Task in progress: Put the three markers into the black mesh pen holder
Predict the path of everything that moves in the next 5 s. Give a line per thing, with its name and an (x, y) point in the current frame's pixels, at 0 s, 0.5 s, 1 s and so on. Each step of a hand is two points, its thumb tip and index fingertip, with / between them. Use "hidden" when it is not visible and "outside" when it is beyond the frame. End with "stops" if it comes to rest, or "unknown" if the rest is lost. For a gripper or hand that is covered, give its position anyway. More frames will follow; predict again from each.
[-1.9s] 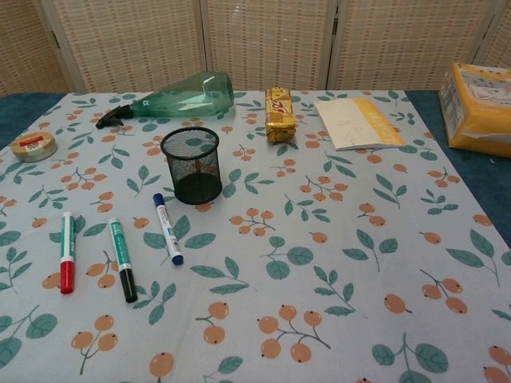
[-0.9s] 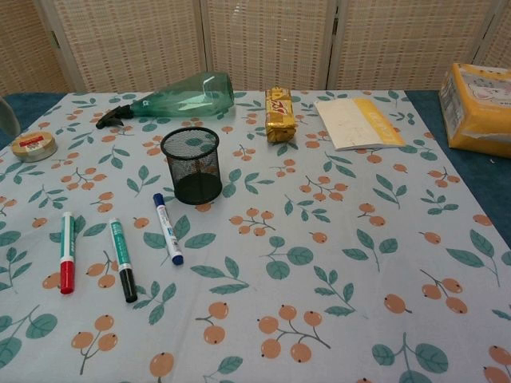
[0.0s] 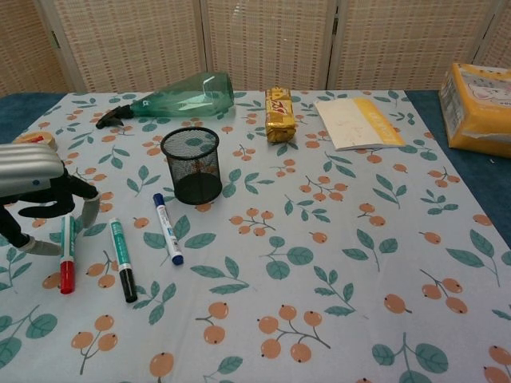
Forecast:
red-capped marker: (68, 252) (68, 252) (68, 252) (68, 252) (66, 253) (65, 253) (57, 209) (71, 116) (139, 78) (195, 89) (190, 112)
robot hand: (59, 251)/(86, 225) (57, 255)/(75, 238) (34, 266)/(59, 251) (52, 266)/(79, 251) (54, 273)/(76, 259) (59, 277)/(76, 263) (60, 237)/(72, 220) (80, 123)/(80, 102) (150, 65)/(142, 48) (208, 74)/(200, 61) (198, 94)/(193, 81)

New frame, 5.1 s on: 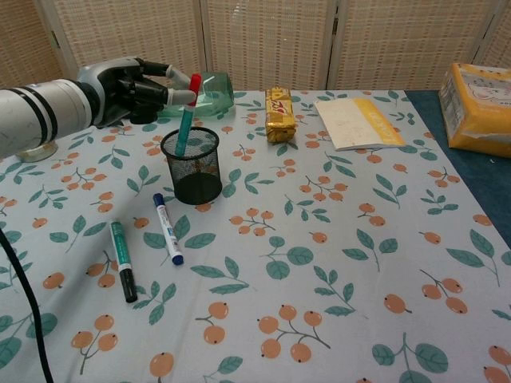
red-capped marker: (187, 117) (200, 157) (199, 153) stops
black-capped marker: (123, 260) (123, 260) (123, 260) (123, 260) (123, 260) (124, 260) (123, 259) (117, 222) (125, 89) (190, 86) (202, 111)
robot hand: (193, 97)/(190, 85) (165, 108)/(168, 66) (59, 225)/(103, 169) (61, 274)/(98, 239) (94, 280)/(118, 260) (113, 281)/(138, 267) (126, 282)/(144, 270) (125, 240)/(135, 225) (143, 82)/(138, 64) (204, 74)/(197, 61) (216, 99)/(209, 85)

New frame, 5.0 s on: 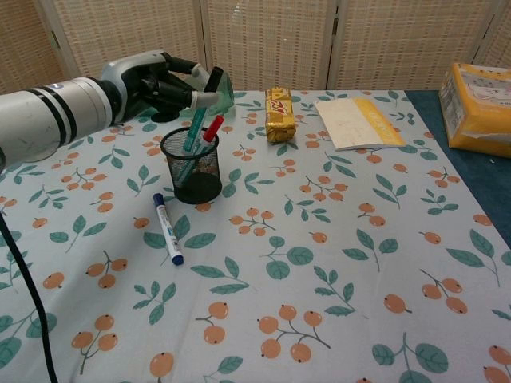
black-capped marker: (202, 111) (208, 145) (205, 154) stops
blue and white marker: (168, 229) (168, 229) (168, 229) (168, 229) (168, 229) (168, 229) (168, 229) (168, 229) (174, 231) (175, 231) (161, 194)
robot hand: (216, 99)/(209, 85) (212, 124)/(218, 89) (185, 162)/(205, 112) (152, 250)/(184, 215) (156, 258)/(184, 235) (164, 254)/(186, 236) (166, 250)/(185, 235) (161, 260)/(179, 250) (172, 266)/(194, 254) (175, 266)/(193, 252) (164, 227)/(175, 214)

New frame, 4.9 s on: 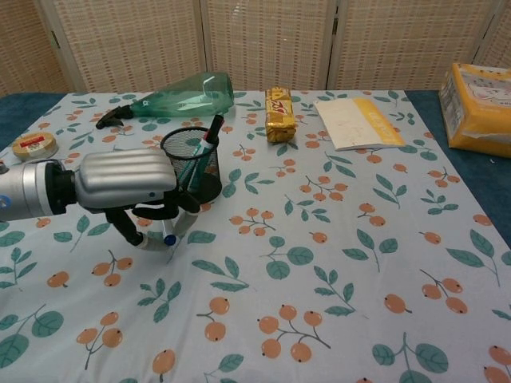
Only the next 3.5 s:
blue and white marker: (165, 211) (146, 126) (146, 41) (196, 81) (203, 109) (185, 142) (180, 150) (179, 150)
robot hand: (165, 245)/(177, 234) (159, 153)/(164, 135) (168, 15)/(161, 2) (217, 46)/(208, 34) (224, 77)/(214, 65) (202, 101)/(199, 58) outside outside

